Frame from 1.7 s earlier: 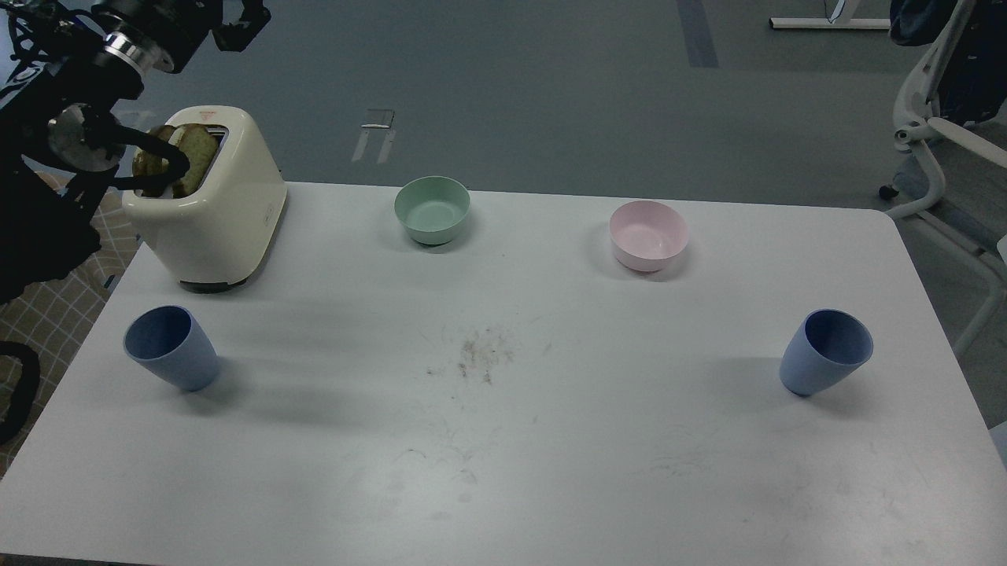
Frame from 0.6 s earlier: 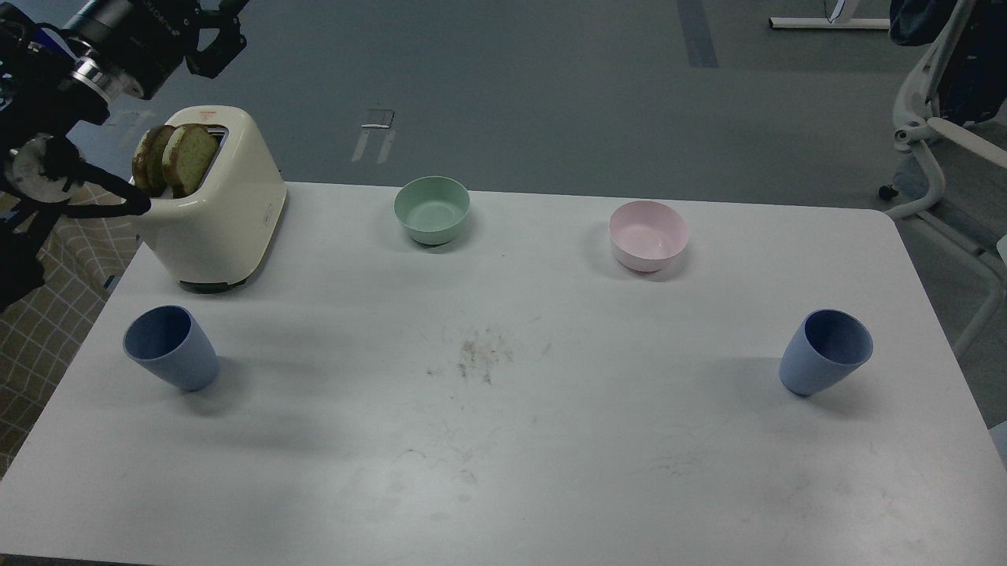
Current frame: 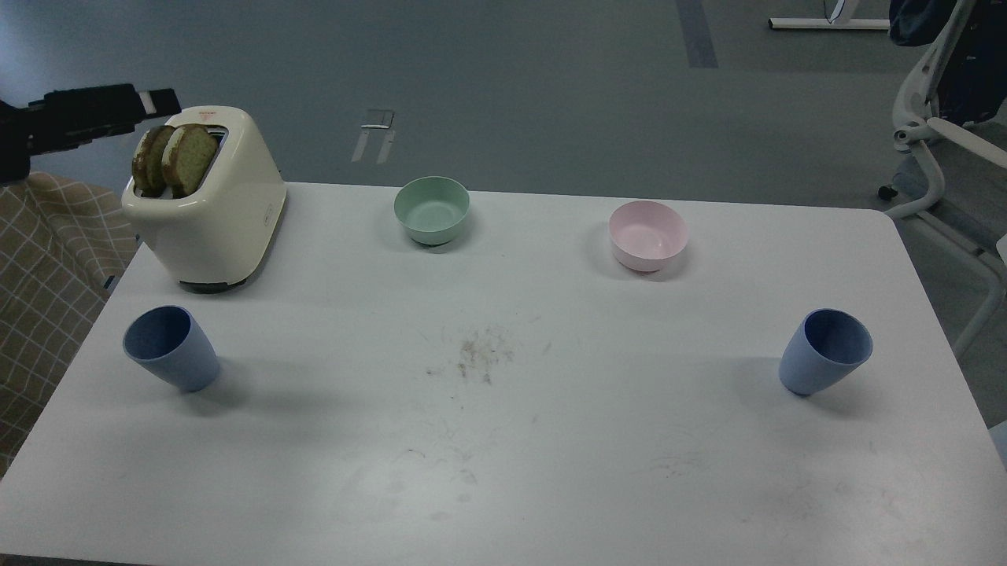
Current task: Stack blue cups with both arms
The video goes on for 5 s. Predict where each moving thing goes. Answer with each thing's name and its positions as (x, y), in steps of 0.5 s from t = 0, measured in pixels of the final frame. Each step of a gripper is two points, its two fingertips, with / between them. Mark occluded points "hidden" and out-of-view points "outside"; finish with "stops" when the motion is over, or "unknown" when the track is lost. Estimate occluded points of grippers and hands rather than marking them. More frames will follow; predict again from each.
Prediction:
blue cup: (171, 347) (171, 347) (171, 347) (175, 345) (182, 340) (271, 283) (439, 261) (505, 310) (503, 317) (497, 310) (497, 310)
robot's left gripper: (170, 110)/(128, 126) (157, 255)/(104, 241) (164, 298)/(118, 284) (154, 333)/(117, 323) (153, 327)/(153, 327) (209, 229)/(209, 229) (472, 244)/(472, 244) (512, 279)/(512, 279) (499, 294)/(495, 288) (526, 280)/(497, 244) (545, 91)/(499, 92)

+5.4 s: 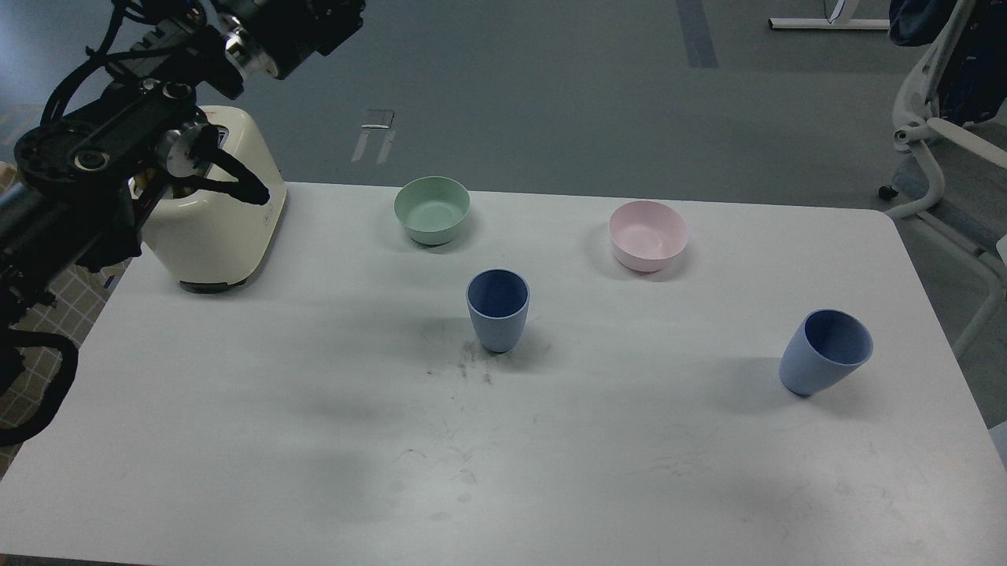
blue cup: (824, 351) (824, 351) (824, 351) (824, 351) (825, 335) (828, 287) (830, 240) (719, 127) (520, 180) (492, 233) (495, 251)
robot's right gripper: outside (945, 139)/outside (865, 287)/(915, 293) (847, 310)/(885, 315) (842, 328)/(872, 332) (848, 332)/(848, 332) (862, 287)/(862, 287) (746, 100)/(746, 100) (524, 166)/(524, 166) (514, 209)/(514, 209) (514, 235)/(514, 235)

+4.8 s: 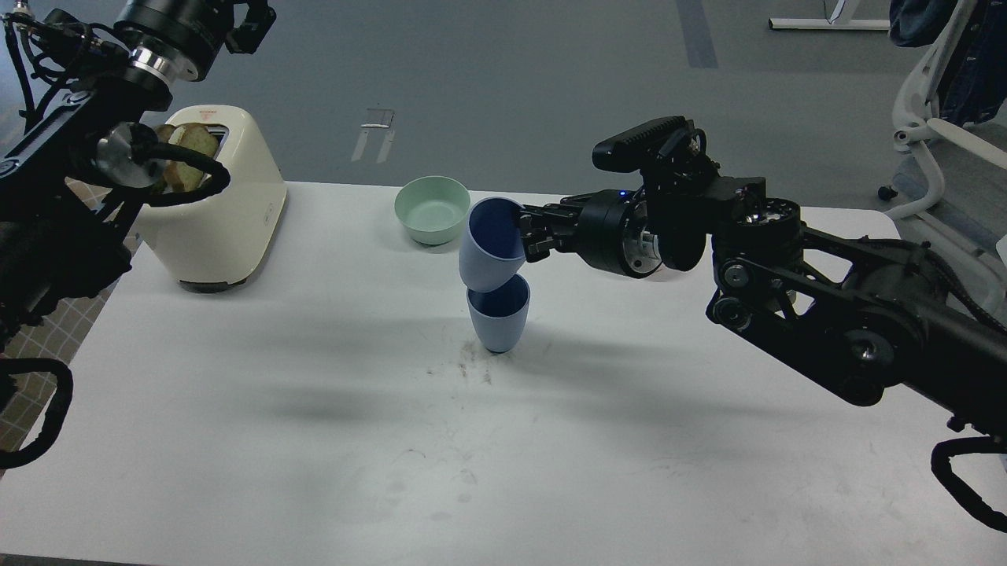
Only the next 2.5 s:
blue cup: (494, 244) (496, 266) (497, 284) stops
robot's right gripper: (514, 218)/(514, 218) (515, 238)/(515, 238) (507, 246)/(531, 234) (503, 152)/(567, 137) outside outside

